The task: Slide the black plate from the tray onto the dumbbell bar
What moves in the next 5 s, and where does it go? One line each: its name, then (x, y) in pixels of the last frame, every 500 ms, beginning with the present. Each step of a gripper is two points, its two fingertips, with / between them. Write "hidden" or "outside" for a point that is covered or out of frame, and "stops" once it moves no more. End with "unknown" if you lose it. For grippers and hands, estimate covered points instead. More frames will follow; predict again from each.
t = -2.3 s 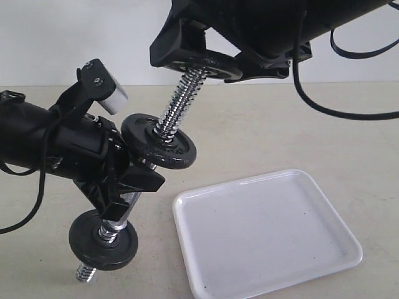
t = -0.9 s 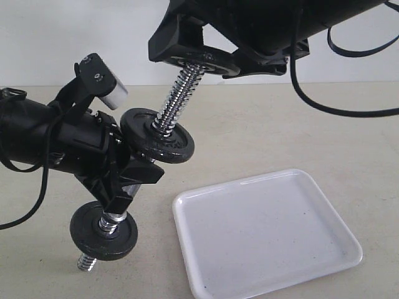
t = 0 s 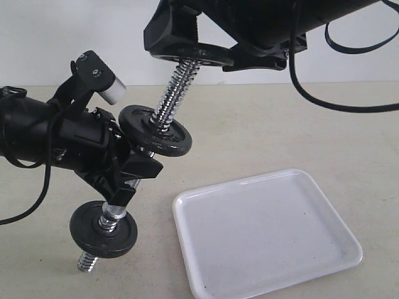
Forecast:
black weight plate: (193, 54) (191, 50) (189, 47) (189, 50) (189, 50) (191, 52) (182, 70) (166, 101) (158, 118) (155, 129) (152, 141)
chrome dumbbell bar with plates: (134, 170) (134, 168) (134, 167) (133, 168) (133, 168) (133, 169) (132, 167) (133, 167) (131, 169) (120, 181) (110, 193)
robot's left gripper: (153, 154)/(161, 165) (154, 151)/(162, 162) (154, 149)/(162, 160) (153, 148)/(162, 159) (153, 148)/(162, 159) (153, 148)/(162, 159) (152, 146)/(161, 157) (152, 146)/(161, 156) (150, 142)/(159, 152) (130, 134)/(141, 143) (134, 165)/(145, 173)
robot's right gripper: (145, 43)/(217, 65) (144, 43)/(216, 65) (149, 44)/(222, 58) (160, 54)/(232, 59) (157, 25)/(233, 38) (138, 15)/(217, 42) (128, 28)/(210, 59) (147, 32)/(224, 47) (204, 61)/(204, 61) (238, 107)/(238, 107) (252, 169)/(252, 169)

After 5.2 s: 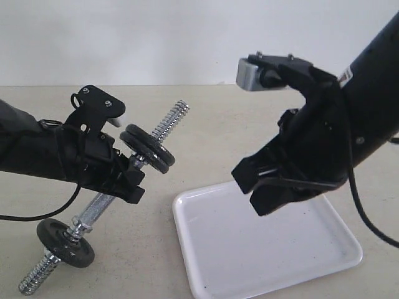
black weight plate: (150, 145) (149, 164) (142, 165) (148, 154) (143, 160) (139, 166) (134, 170) (128, 171) (125, 172) (137, 171) (162, 168)
chrome dumbbell bar with plates: (106, 197) (99, 216) (104, 218) (126, 207) (131, 214) (136, 222) (136, 228) (128, 230) (124, 231) (137, 228) (163, 224)
robot's left gripper: (133, 166)/(144, 174) (131, 184)/(143, 189) (128, 190)/(140, 192) (139, 183)/(151, 181) (147, 203)/(159, 196) (138, 216)/(150, 208) (139, 216)/(152, 208) (135, 233)/(169, 212) (135, 234)/(169, 213) (134, 217)/(166, 199) (133, 180)/(164, 160)
robot's right gripper: (254, 204)/(254, 204) (262, 246)/(262, 246) (261, 245)/(261, 245) outside (282, 298)/(282, 298) (279, 298)/(279, 298) stops

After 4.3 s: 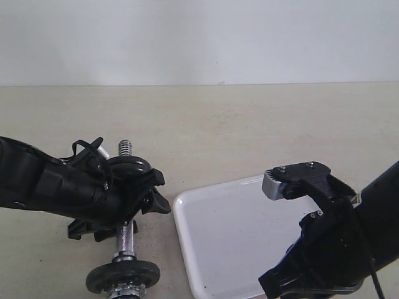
black weight plate: (127, 172) (153, 169) (176, 167) (181, 166) (173, 167) (160, 168) (151, 169) (149, 169) (142, 169) (134, 169) (126, 169)
chrome dumbbell bar with plates: (125, 230) (153, 225) (177, 222) (182, 222) (171, 222) (155, 224) (145, 225) (142, 226) (134, 226) (124, 227) (114, 227)
white rectangular tray: (264, 234) (264, 234) (272, 231) (276, 229) stops
robot's left gripper: (138, 229)/(170, 210) (134, 186)/(164, 167) (133, 179)/(164, 160) (133, 179)/(163, 161) (133, 179)/(163, 161) (129, 180)/(160, 167) (111, 212)/(144, 202) (110, 211)/(143, 202) (117, 168)/(149, 156) (97, 140)/(117, 135) (74, 195)/(77, 195)

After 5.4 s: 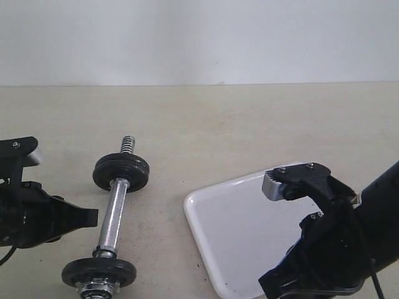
robot's left gripper: (76, 218)/(79, 218) (76, 223)/(79, 223) (76, 223)/(79, 223) (76, 223)/(79, 223) (104, 123)/(106, 122) outside outside outside outside outside outside
robot's right gripper: outside (277, 296)/(277, 296) (277, 296)/(277, 296) (277, 296)/(277, 296) (280, 297)/(280, 297) outside outside outside outside outside outside

